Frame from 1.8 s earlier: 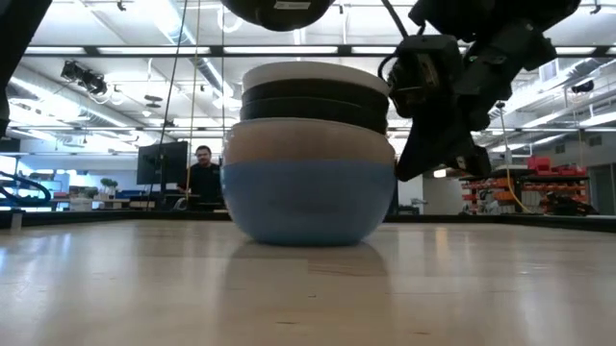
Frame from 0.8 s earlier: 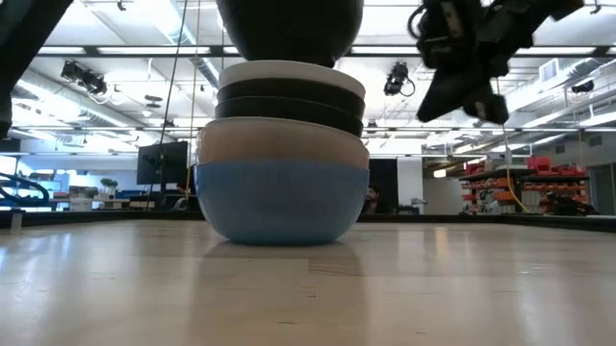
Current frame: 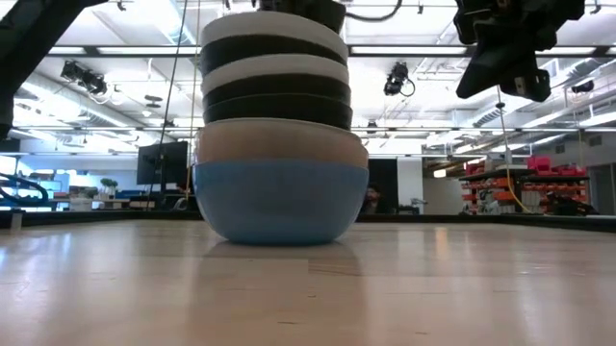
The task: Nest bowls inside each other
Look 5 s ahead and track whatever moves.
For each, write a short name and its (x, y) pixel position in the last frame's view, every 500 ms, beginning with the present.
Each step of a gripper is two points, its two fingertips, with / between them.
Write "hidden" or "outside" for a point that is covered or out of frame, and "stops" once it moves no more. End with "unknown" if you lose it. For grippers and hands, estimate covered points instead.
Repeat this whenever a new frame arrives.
black bowl: (278, 132) (289, 134) stops
black bowl: (277, 113) (291, 117) stops
white bowl: (275, 96) (291, 99) stops
black bowl: (274, 78) (292, 87) stops
white bowl: (274, 58) (292, 68) stops
left gripper: (296, 85)/(295, 75) (308, 93)/(306, 77) (311, 57)/(308, 31) outside outside outside outside outside outside outside outside

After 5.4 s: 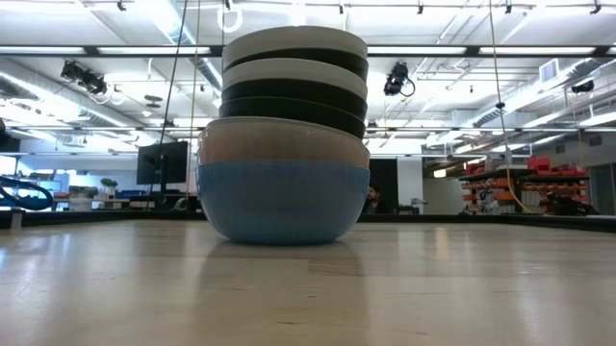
left gripper: outside outside outside (96, 12)/(111, 0) (102, 27)/(117, 0) (110, 49)/(129, 0) (115, 61)/(137, 2) (121, 74)/(145, 3) (125, 81)/(148, 5) (127, 97)/(157, 25) (125, 121)/(165, 62)
right gripper: outside outside outside (525, 0)/(534, 24) (522, 0)/(532, 39) (525, 0)/(533, 60) (527, 0)/(534, 56) (529, 0)/(535, 53) (528, 0)/(535, 56) (524, 0)/(534, 73) (513, 17)/(538, 104)

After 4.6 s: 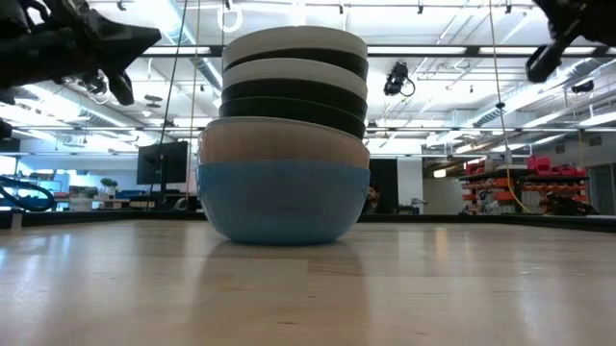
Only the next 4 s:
left gripper: (128, 104)/(161, 35) (124, 126)/(167, 69) (124, 132)/(165, 83) (126, 128)/(165, 87) (128, 135)/(169, 104) (127, 139)/(172, 111) stops
right gripper: (523, 0)/(534, 80) (510, 21)/(539, 110) (533, 55)/(547, 131) (545, 58)/(539, 127) (556, 73)/(537, 133) (549, 84)/(536, 139) stops

